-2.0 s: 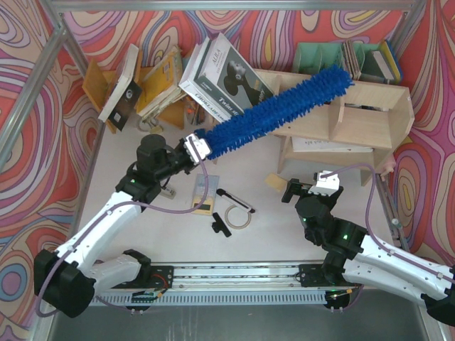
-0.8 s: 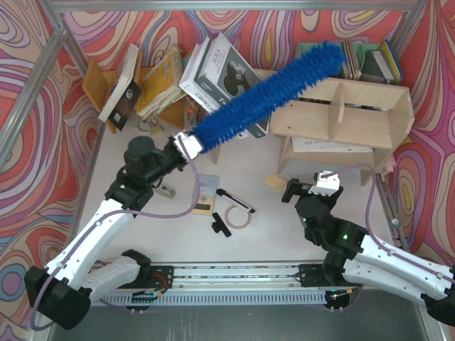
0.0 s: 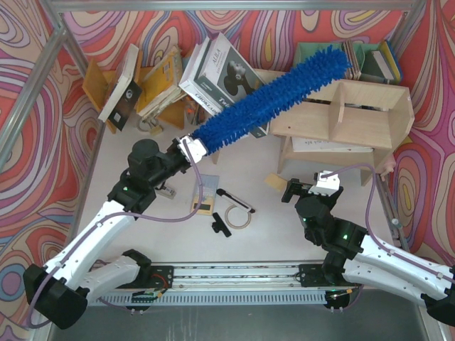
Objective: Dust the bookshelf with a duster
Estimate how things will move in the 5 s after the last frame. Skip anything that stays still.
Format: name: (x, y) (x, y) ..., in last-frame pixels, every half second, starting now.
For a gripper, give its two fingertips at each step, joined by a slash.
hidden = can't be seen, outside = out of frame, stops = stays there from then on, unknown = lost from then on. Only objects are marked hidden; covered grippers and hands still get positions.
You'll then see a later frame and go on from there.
blue fluffy duster: (256, 110) (263, 125) (250, 108) (257, 120) (250, 110) (237, 88) (250, 72) (290, 66) (282, 90) (288, 97) (314, 115)
robot's left gripper: (199, 140)/(204, 147) (207, 155)/(211, 161) (187, 135)/(192, 142) (204, 156)/(208, 162) (189, 139)/(194, 145) (183, 134)/(189, 140) (206, 133)/(214, 138) (243, 139)/(251, 143) (247, 149)/(255, 152) (251, 155)/(259, 159) (272, 165)/(279, 170)

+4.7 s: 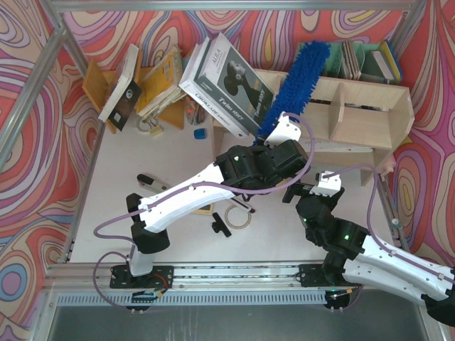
blue fluffy duster: (290, 99) (312, 104) (296, 84) (278, 86) (301, 104) (328, 111) (328, 95) (343, 103) (357, 119) (358, 119) (342, 112)
robot's left gripper: (256, 158)/(263, 162) (279, 173)/(286, 179) (242, 141)/(251, 145) (239, 148)/(246, 151) (256, 159)/(263, 164) (273, 169)/(280, 176) (267, 149)/(274, 155) (285, 150)/(291, 156) (286, 152)/(292, 158) (287, 165)/(291, 173) (262, 142)/(268, 149)
robot's right gripper: (292, 183)/(319, 187) (292, 183)/(319, 187) (292, 183)/(319, 188) (292, 183)/(319, 188) (292, 183)/(319, 188) (292, 183)/(319, 188) (296, 182)/(322, 189) (324, 186)/(346, 201) stops

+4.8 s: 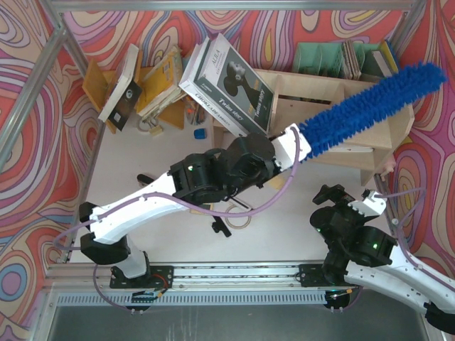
blue fluffy duster: (353, 117) (321, 101) (356, 124) (360, 132) (280, 76) (176, 64) (157, 87) (166, 106) (175, 125) (182, 134) (188, 140)
robot's left gripper: (271, 155)/(276, 163) (264, 143)/(269, 149) (284, 159)/(289, 166) (282, 168)/(286, 176) (224, 138)/(233, 144) (149, 133)/(159, 136) (133, 154)/(143, 156) (144, 164)/(153, 166) (153, 168)/(161, 170) (165, 180)/(173, 182) (168, 186)/(176, 188)

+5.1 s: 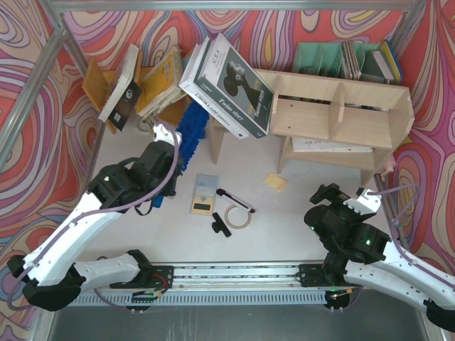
blue fluffy duster: (186, 139) (184, 139) (182, 139) (186, 146) (188, 150) (194, 155) (201, 161) (201, 160) (194, 157) (196, 164) (197, 158)
robot's left gripper: (166, 180)/(174, 182) (166, 182)/(174, 184) (169, 195)/(177, 197) (163, 188)/(171, 189) (168, 197)/(175, 199) (175, 201)/(182, 202) (173, 202)/(180, 203) (178, 206)/(185, 208) (177, 205)/(184, 206) (181, 216)/(187, 217) (181, 202)/(188, 203)

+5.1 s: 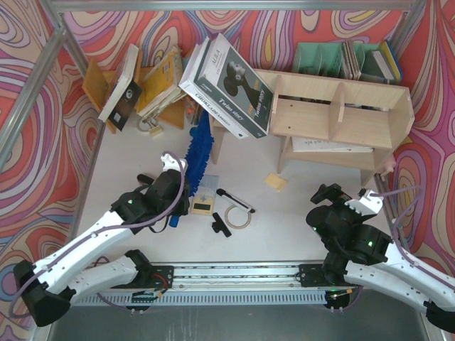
blue fluffy duster: (197, 157) (193, 152) (192, 148) (195, 153) (193, 148) (185, 138) (175, 127) (162, 100) (184, 86) (231, 88) (239, 97)
robot's left gripper: (182, 203)/(189, 204) (184, 209)/(190, 210) (177, 192)/(184, 192) (179, 203)/(186, 204) (178, 192)/(185, 192) (178, 198)/(185, 199) (164, 177)/(172, 177) (137, 162)/(146, 162) (159, 153)/(168, 156) (188, 150)/(197, 154) (200, 161)/(208, 166)

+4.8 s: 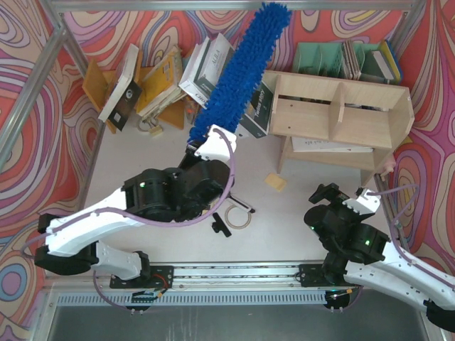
blue fluffy duster: (234, 86) (241, 105) (228, 89) (220, 91) (237, 105) (258, 110) (273, 118) (276, 144) (271, 160) (269, 160) (268, 166)
robot's left gripper: (194, 153)/(203, 157) (207, 168)/(214, 172) (210, 169)/(218, 174) (202, 163)/(211, 166) (208, 174)/(216, 177) (224, 181)/(232, 184) (229, 184)/(237, 189) (236, 204)/(244, 208) (237, 216)/(244, 220) (238, 210)/(246, 214) (239, 216)/(246, 219)

